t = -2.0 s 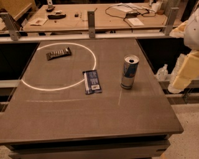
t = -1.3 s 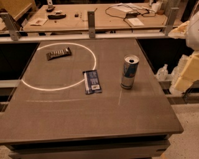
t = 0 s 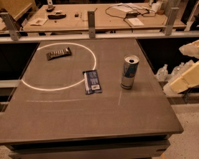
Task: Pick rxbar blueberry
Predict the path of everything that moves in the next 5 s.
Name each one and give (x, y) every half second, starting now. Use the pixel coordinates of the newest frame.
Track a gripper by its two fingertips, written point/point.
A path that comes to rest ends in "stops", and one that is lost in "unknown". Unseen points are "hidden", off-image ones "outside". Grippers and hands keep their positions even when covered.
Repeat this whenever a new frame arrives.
robot gripper: (166, 91)/(180, 49) (166, 91)/(180, 51) (156, 92)/(174, 64) (143, 94)/(162, 78) (126, 92)/(146, 84) (115, 98)/(135, 89) (104, 104)/(124, 94) (99, 102)/(120, 92) (88, 96)/(113, 88) (78, 91)/(105, 84) (73, 90)/(101, 83)

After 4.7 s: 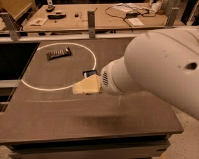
blue rxbar blueberry bar: (92, 82) (92, 82) (92, 82) (92, 82) (92, 82) (92, 82) (92, 82) (92, 82) (93, 82) (98, 77) (111, 65)
robot gripper: (74, 89)/(102, 82) (72, 91)/(100, 84) (75, 89)/(102, 83) (76, 83)/(103, 77) (77, 82)/(102, 77) (79, 84)/(102, 79) (80, 86)/(101, 81) (84, 85)/(98, 81) (86, 85)/(98, 81) (91, 79)/(104, 76) (105, 66)/(118, 64)

